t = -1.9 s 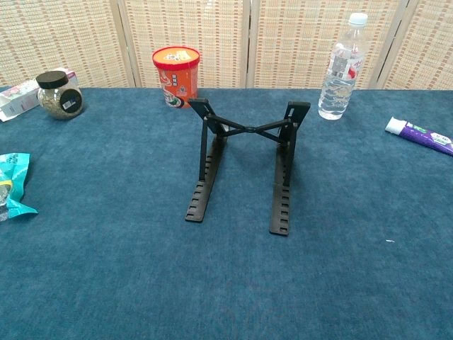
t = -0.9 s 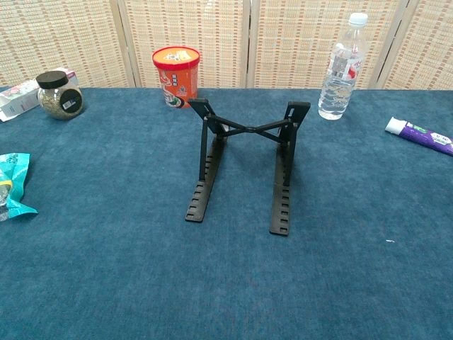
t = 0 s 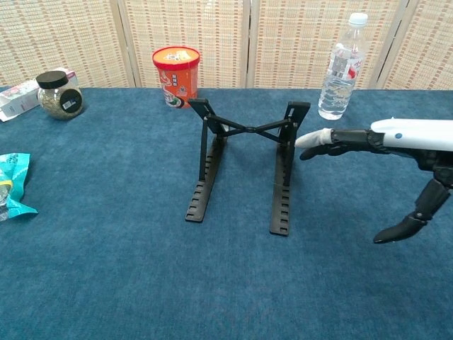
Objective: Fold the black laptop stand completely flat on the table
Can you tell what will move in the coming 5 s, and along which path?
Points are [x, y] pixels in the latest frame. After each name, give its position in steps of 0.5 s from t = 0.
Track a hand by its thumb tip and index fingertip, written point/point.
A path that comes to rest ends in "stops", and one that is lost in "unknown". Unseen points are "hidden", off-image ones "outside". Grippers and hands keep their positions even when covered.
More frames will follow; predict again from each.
black laptop stand: [246, 156] [246, 156] [248, 137] [251, 130] stops
right robot hand: [374, 241]/[295, 144] [302, 200]/[246, 117] [280, 143]/[244, 65] [281, 116]/[256, 45] [282, 102]/[262, 35] [300, 135]/[270, 67] [300, 154]/[266, 89] [296, 159]/[263, 97] [294, 164]/[262, 102] [291, 158]/[260, 98] [288, 159]/[248, 89]

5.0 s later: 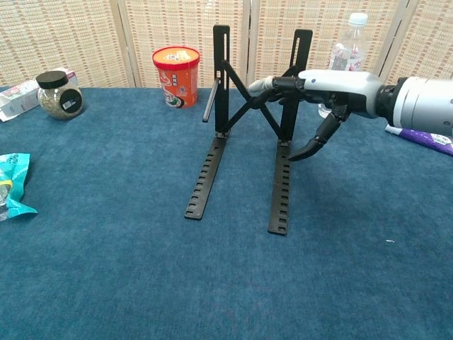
black laptop stand: [251, 129] [251, 129] [251, 129] [251, 129] [251, 129] [251, 129] [251, 129] [251, 129] [251, 129] [251, 129] [248, 142]
right robot hand: [288, 159]/[248, 89] [231, 144]/[195, 69] [185, 139]/[160, 72] [191, 143]/[175, 83] [196, 140]/[183, 84] [209, 130]/[198, 74] [274, 84]/[267, 28] [337, 52]/[329, 0] [328, 57]/[322, 3] [310, 65]/[304, 15] [318, 79]/[290, 22]

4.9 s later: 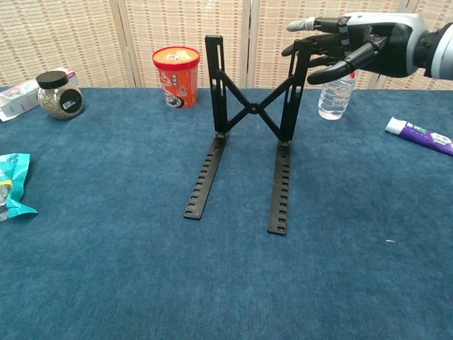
black laptop stand: [249, 133] [243, 176] [243, 176] [243, 176] [243, 176] [243, 176] [233, 175] [213, 175] [200, 176] stops
left robot hand: outside outside outside [58, 135]/[87, 98] [82, 131]/[108, 95] [63, 130]/[88, 93] [48, 129]/[73, 91] [36, 127]/[61, 89] [50, 130]/[74, 94] [100, 138]/[123, 106] [131, 148]/[153, 115]
right robot hand: [308, 80]/[287, 28] [356, 74]/[301, 0] [360, 119]/[299, 44] [356, 153]/[292, 83] [335, 161]/[275, 104] [310, 163]/[258, 112] [284, 164]/[236, 114] [260, 161]/[214, 109] [254, 156]/[204, 98] [270, 158]/[208, 96] [271, 179]/[205, 120]

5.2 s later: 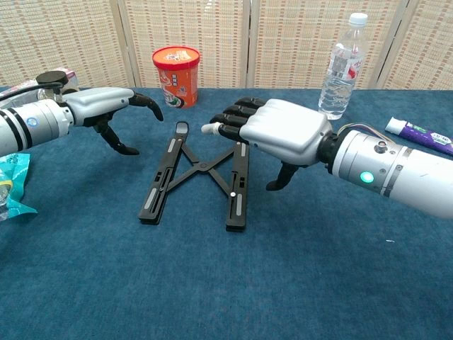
black laptop stand: [200, 176] [200, 176] [200, 176] [200, 176] [199, 176] [196, 175] [194, 174] [193, 175] stops
left robot hand: [139, 153]/[161, 120] [141, 157]/[162, 126] [148, 161]/[168, 130] [154, 163]/[173, 132] [156, 164]/[174, 133] [156, 166]/[176, 136] [156, 166]/[176, 137] [159, 166]/[179, 136] [163, 166]/[183, 136] [167, 168]/[189, 137] [167, 174]/[189, 140]
right robot hand: [267, 188]/[202, 130] [267, 193]/[202, 136] [258, 196]/[193, 143] [252, 195]/[188, 144] [245, 195]/[179, 147] [240, 196]/[173, 148] [235, 193]/[169, 143] [229, 193]/[163, 142] [225, 191]/[158, 140] [221, 186]/[152, 135] [215, 181]/[147, 129]

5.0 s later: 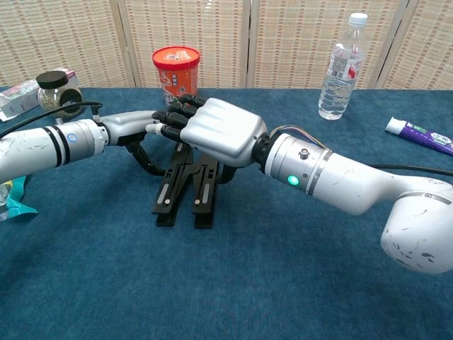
left robot hand: [167, 174]/[189, 140] [135, 155]/[153, 123] [91, 132]/[106, 97] [55, 123]/[70, 86] [45, 123]/[59, 86] [42, 125]/[57, 87] [42, 126]/[57, 89] [44, 127]/[58, 89] [47, 125]/[62, 87] [38, 129]/[55, 88] [22, 136]/[42, 93]
right robot hand: [215, 181]/[147, 129] [230, 180]/[159, 126] [248, 191]/[171, 149] [233, 195]/[153, 168] [224, 202]/[149, 177] [214, 201]/[144, 178] [210, 196]/[145, 176] [205, 193]/[143, 170] [205, 183]/[141, 156] [270, 148]/[216, 100] [355, 120]/[312, 58]

